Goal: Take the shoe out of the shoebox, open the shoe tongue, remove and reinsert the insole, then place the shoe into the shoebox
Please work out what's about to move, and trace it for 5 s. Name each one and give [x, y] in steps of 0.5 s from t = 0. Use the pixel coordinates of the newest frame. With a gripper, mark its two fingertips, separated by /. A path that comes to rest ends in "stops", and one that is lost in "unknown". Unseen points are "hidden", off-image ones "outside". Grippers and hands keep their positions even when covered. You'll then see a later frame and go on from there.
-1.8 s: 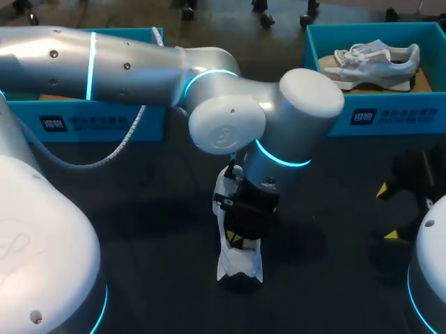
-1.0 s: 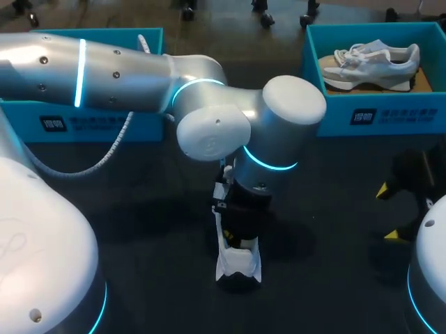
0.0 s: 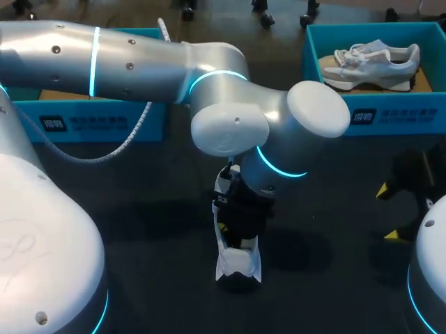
robot's left gripper: [222, 227]/[221, 227] [221, 233]/[221, 233] [231, 236]/[230, 236] [229, 235]/[228, 235] [234, 247]/[234, 247] [240, 242]/[240, 242] [237, 249]/[237, 249] [242, 236]/[241, 236] [239, 222]/[238, 223] [254, 221]/[226, 223] [258, 211]/[219, 215]

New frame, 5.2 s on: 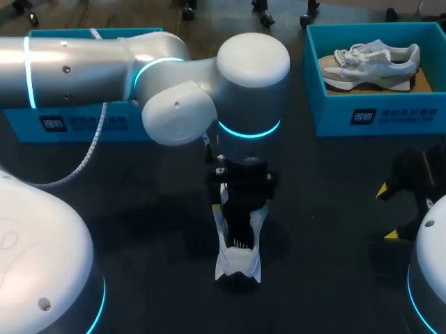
robot's left gripper: [259, 203]/[221, 207] [260, 181]/[221, 186] [255, 152]/[216, 155] [247, 158]/[234, 158] [243, 182]/[234, 182] [237, 199]/[227, 198] [237, 208]/[228, 208] [238, 213]/[229, 213] [245, 210]/[231, 210] [243, 191]/[202, 203] [244, 200]/[207, 221]

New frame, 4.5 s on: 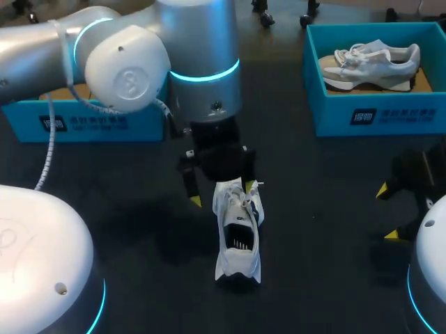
white sneaker with black logo: [238, 225] [238, 225] [238, 225] [238, 225] [238, 225] [238, 225] [238, 225] [238, 225] [241, 220] [239, 199] [229, 162]
robot's left gripper: [243, 191]/[202, 203] [244, 200]/[207, 221] [236, 205]/[213, 237] [239, 225]/[229, 264] [241, 241]/[234, 282] [242, 243]/[239, 283] [243, 251]/[242, 288] [241, 258]/[240, 288] [239, 272]/[239, 279] [238, 254]/[237, 260] [222, 207]/[221, 213]

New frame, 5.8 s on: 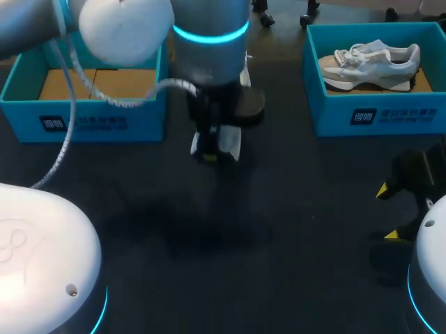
white sneaker with black logo: [220, 108] [210, 83] [184, 60] [145, 27] [123, 13] [100, 5] [86, 9] [79, 17] [72, 11] [69, 13] [64, 14]
robot's left gripper: [213, 153]/[211, 159] [203, 131]/[201, 136] [178, 91]/[177, 97] [129, 52]/[127, 56] [127, 40]/[125, 45] [94, 19]/[93, 23] [70, 24]/[67, 27] [51, 37]/[47, 40] [32, 26]/[26, 28] [27, 25]/[21, 27] [13, 25]/[7, 26]

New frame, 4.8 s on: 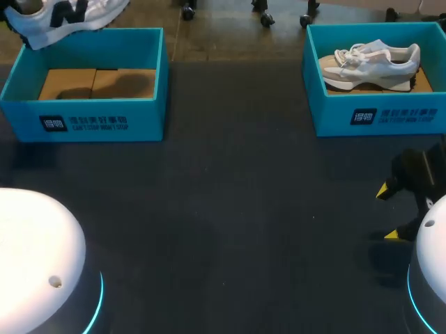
white sneaker with black logo: [66, 15] [61, 13] [67, 36] [71, 44] [75, 49] [78, 59] [79, 67] [80, 72] [81, 77] [83, 86] [87, 92]
robot's left gripper: [16, 26]/[10, 27] [13, 25]/[7, 26] [15, 42]/[9, 42] [17, 49]/[11, 48] [22, 50]/[16, 49] [30, 59]/[24, 58] [27, 66]/[21, 65] [28, 74]/[22, 72] [28, 76]/[22, 75] [29, 87]/[23, 86] [34, 94]/[28, 93]

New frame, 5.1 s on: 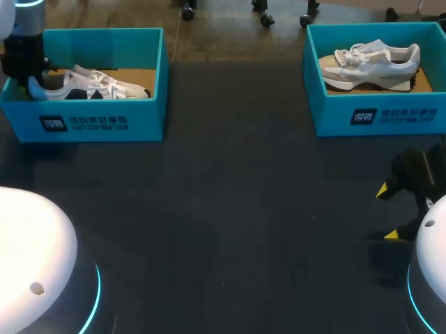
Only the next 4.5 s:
white sneaker with black logo: [88, 93] [91, 97] [92, 100] stops
robot's left gripper: [35, 95]/[29, 94] [39, 99]/[33, 98] [43, 105]/[37, 104] [44, 106]/[33, 104] [53, 101]/[27, 98] [48, 83]/[15, 82] [33, 74]/outside [23, 83]/outside stops
robot's right gripper: [388, 238]/[381, 201] [388, 238]/[381, 201] [388, 238]/[381, 201] [388, 238]/[381, 201] [388, 238]/[381, 201] [388, 238]/[381, 201] [388, 238]/[381, 201] [388, 238]/[381, 201] [399, 189]/[401, 159] [401, 125]/[416, 106]

